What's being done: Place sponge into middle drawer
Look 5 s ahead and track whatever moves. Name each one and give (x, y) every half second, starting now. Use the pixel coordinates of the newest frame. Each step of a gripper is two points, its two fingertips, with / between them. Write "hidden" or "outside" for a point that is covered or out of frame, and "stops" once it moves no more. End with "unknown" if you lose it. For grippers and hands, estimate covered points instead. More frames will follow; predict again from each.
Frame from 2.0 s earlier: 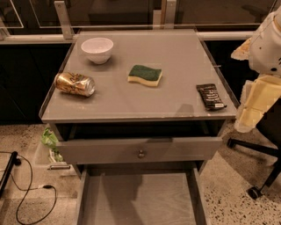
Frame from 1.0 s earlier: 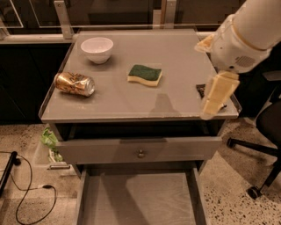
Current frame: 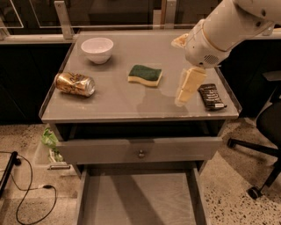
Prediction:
green and yellow sponge: (145, 76) (145, 76) (145, 76) (144, 73) (144, 70) (142, 68) (140, 66) (137, 75) (137, 78) stops
robot gripper: (179, 104)/(172, 44) (165, 107)/(162, 52) (155, 107)/(157, 59) (151, 105)/(156, 61) (148, 103)/(154, 63) (145, 102)/(153, 64) (143, 101)/(151, 64) (142, 93)/(149, 55) (138, 91)/(146, 53) (133, 92)/(143, 57) (131, 90)/(139, 61)

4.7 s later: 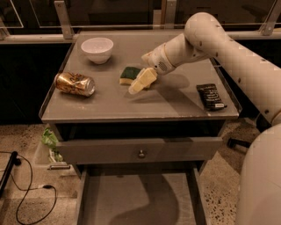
green and yellow sponge: (137, 78) (136, 78) (136, 78) (137, 77) (137, 75) (136, 75) (133, 76) (136, 81) (151, 100) (166, 122) (181, 144)
robot gripper: (131, 92)/(142, 58) (130, 89)/(138, 62) (130, 85)/(135, 66) (130, 82)/(135, 65) (131, 79)/(135, 64) (129, 78)/(133, 64) (125, 81)/(129, 63) (128, 88)/(130, 66) (143, 109)/(145, 84) (158, 132)/(160, 106) (174, 156)/(176, 128)

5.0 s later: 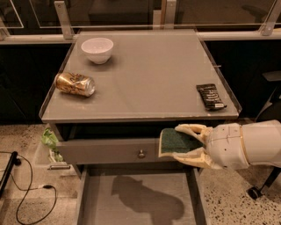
green and yellow sponge: (181, 144) (179, 161) (177, 177) (177, 182) (175, 185) (173, 186) (170, 186) (166, 191) (162, 196) (160, 198) (160, 198)
robot gripper: (174, 156)/(176, 128) (171, 172)/(173, 147) (170, 187)/(173, 164) (170, 192)/(172, 171) (168, 194)/(171, 174) (167, 195)/(169, 175) (165, 195)/(168, 177) (160, 199)/(164, 182) (157, 203)/(161, 187) (155, 206)/(159, 190) (155, 206)/(159, 190)

